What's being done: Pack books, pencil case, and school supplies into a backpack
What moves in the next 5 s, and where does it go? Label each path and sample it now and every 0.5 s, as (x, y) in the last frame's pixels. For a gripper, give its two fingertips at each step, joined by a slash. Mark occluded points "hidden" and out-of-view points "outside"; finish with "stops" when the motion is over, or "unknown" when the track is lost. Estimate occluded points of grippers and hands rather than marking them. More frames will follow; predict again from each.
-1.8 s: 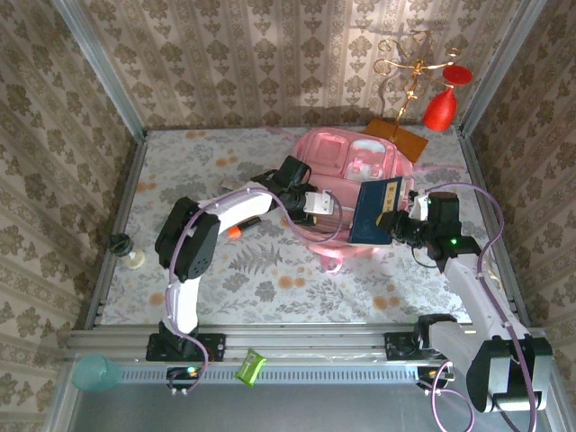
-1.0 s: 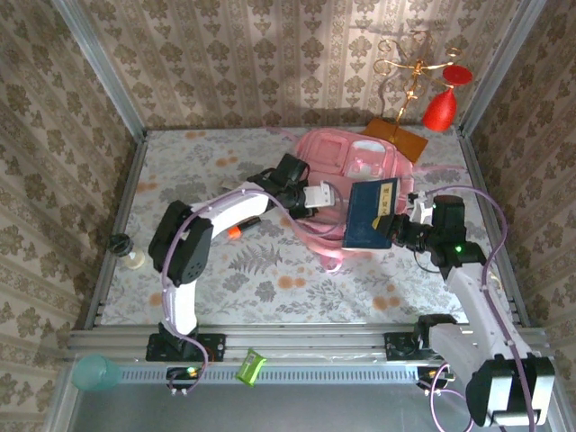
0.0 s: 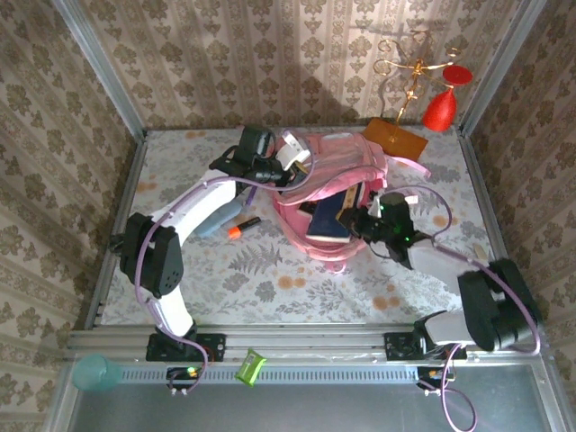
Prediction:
pink backpack: (329, 194) (330, 195) (330, 196) (325, 196) (315, 190) (322, 184) (325, 182) (323, 182) (322, 182) (324, 182) (328, 183)
dark blue book: (336, 209) (333, 194) (338, 198) hidden hidden hidden hidden hidden hidden hidden hidden
orange and black highlighter: (244, 227) (244, 227) (244, 227) hidden (239, 254) stops
left gripper: (306, 172)/(303, 168) (311, 174)/(309, 170) (317, 183)/(314, 180) (327, 215)/(327, 210) (345, 215)/(346, 209) (345, 213)/(346, 206) (285, 209)/(284, 200) (285, 221)/(284, 213) (285, 225)/(284, 218) (286, 219)/(285, 213) (290, 211)/(288, 205)
right gripper: (337, 215)/(339, 220) (340, 204)/(341, 210) (363, 207)/(361, 215) (371, 196)/(369, 203) (370, 175)/(369, 182) (369, 190)/(368, 198) (308, 237)/(310, 247) (303, 238)/(305, 247) (304, 239)/(306, 249) (310, 240)/(307, 251) (308, 238)/(300, 250)

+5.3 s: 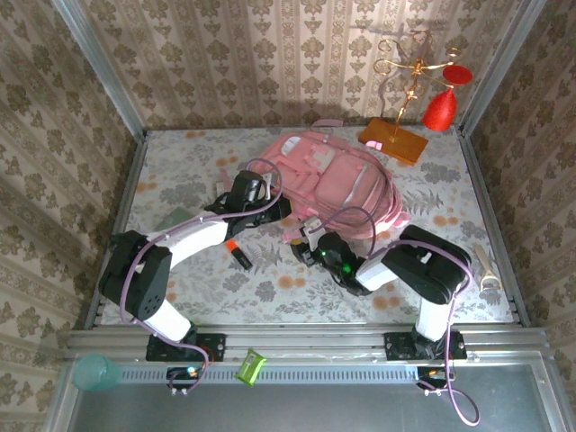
pink backpack: (328, 184) (328, 184) (328, 184) (328, 185) (323, 186) (318, 187) (312, 187) (308, 190) (303, 192) stops
left gripper: (291, 212)/(289, 205) (292, 212)/(291, 206) (292, 213)/(290, 206) (288, 212)/(287, 206) (280, 205)/(279, 198) (272, 198)/(272, 190) (311, 240)/(312, 231) (308, 246)/(309, 240) (308, 252)/(310, 238) (318, 253)/(317, 233) (318, 241)/(318, 236)
right gripper: (295, 239)/(292, 247) (295, 230)/(293, 236) (301, 227)/(299, 233) (314, 230)/(312, 236) (325, 235)/(324, 243) (336, 240)/(337, 250) (332, 243)/(333, 251) (344, 241)/(345, 249) (337, 238)/(338, 245) (328, 237)/(329, 243) (336, 237)/(337, 243)

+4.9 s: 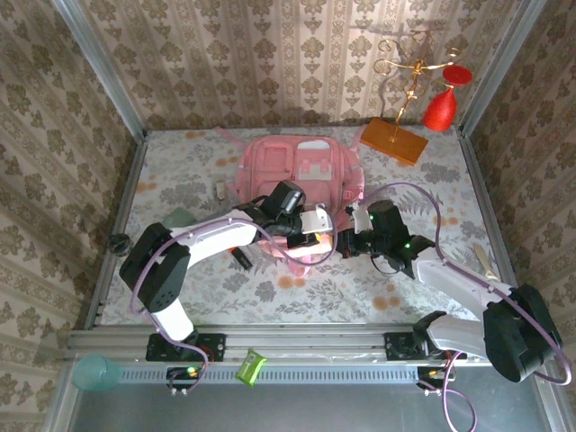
left gripper: (320, 241)/(320, 236) (310, 241)/(310, 237) (303, 241)/(303, 237) (302, 240)/(301, 236) (302, 240)/(301, 236) (303, 240)/(302, 236) (306, 242)/(305, 237) (308, 244)/(307, 239) (304, 246)/(303, 242) (301, 244)/(300, 240) (304, 240)/(303, 236)
right gripper: (336, 238)/(337, 244) (336, 233)/(337, 239) (329, 234)/(330, 241) (313, 247)/(315, 254) (313, 245)/(315, 252) (314, 238)/(315, 245) (318, 242)/(319, 248) (321, 246)/(322, 252) (321, 244)/(322, 251) (320, 246)/(322, 252) (323, 242)/(325, 249)

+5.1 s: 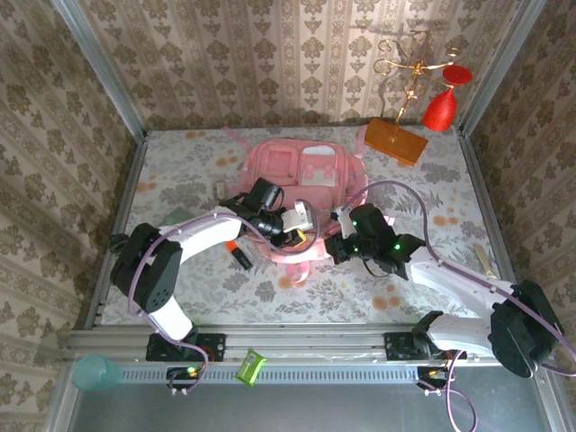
pink backpack: (302, 198) (304, 196) (305, 193) (306, 191) (305, 191) (307, 189) (307, 189) (309, 186) (310, 186) (310, 187) (305, 190)
left gripper: (305, 239)/(303, 235) (309, 233)/(307, 229) (302, 233)/(301, 229) (302, 229)/(301, 225) (300, 231)/(298, 227) (301, 225)/(299, 220) (297, 227)/(295, 223) (296, 221)/(294, 216) (292, 218)/(291, 214) (292, 220)/(290, 215) (281, 226)/(279, 221)
right gripper: (324, 241)/(326, 247) (329, 232)/(331, 239) (320, 236)/(322, 242) (326, 228)/(328, 234) (318, 233)/(319, 240) (324, 225)/(326, 231) (312, 228)/(314, 235) (314, 220)/(316, 226) (308, 217)/(310, 223) (305, 223)/(308, 229) (313, 216)/(309, 230)

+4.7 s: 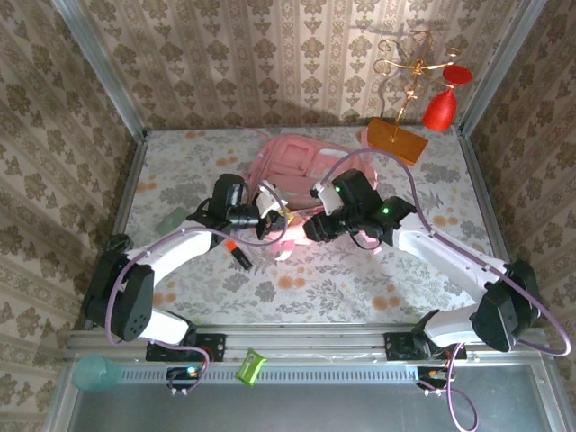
pink backpack: (310, 187) (301, 192) (300, 195) (300, 195) (300, 195) (297, 194) (293, 192) stops
left gripper: (292, 220)/(290, 216) (274, 229)/(272, 225) (277, 235)/(275, 230) (277, 233)/(275, 229) (277, 232)/(275, 227) (278, 230)/(276, 226) (280, 228)/(278, 223) (281, 226)/(279, 221) (284, 226)/(282, 221) (288, 228)/(286, 223) (290, 229)/(288, 224)
right gripper: (304, 225)/(307, 231) (320, 210)/(310, 229) (308, 200)/(305, 220) (310, 208)/(308, 225) (312, 217)/(310, 230) (314, 219)/(313, 229) (316, 216)/(315, 224) (317, 213)/(317, 219) (312, 216)/(311, 222) (302, 224)/(301, 229) (297, 228)/(295, 233)

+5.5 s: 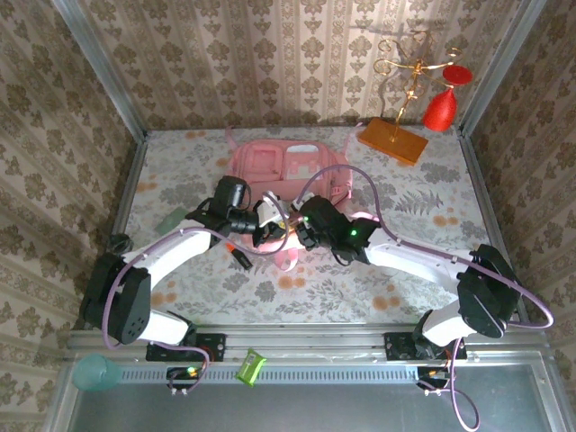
pink backpack: (289, 193) (289, 193) (289, 193) (290, 193) (290, 193) (295, 196) (306, 201) (310, 202) (328, 200) (331, 195) (330, 194)
left gripper: (290, 229)/(288, 225) (289, 229)/(287, 224) (289, 229)/(287, 225) (287, 231)/(285, 226) (285, 232)/(284, 228) (298, 238)/(297, 228) (332, 251)/(334, 228) (305, 223)/(306, 210) (309, 191)/(309, 183) (291, 151)/(290, 143) (274, 161)/(272, 152)
right gripper: (298, 226)/(296, 231) (304, 226)/(302, 231) (305, 227)/(303, 232) (322, 215)/(321, 220) (340, 203)/(339, 208) (355, 194)/(355, 200) (367, 192)/(367, 200) (357, 201)/(357, 209) (337, 224)/(337, 232) (306, 213)/(306, 222) (330, 189)/(329, 199)

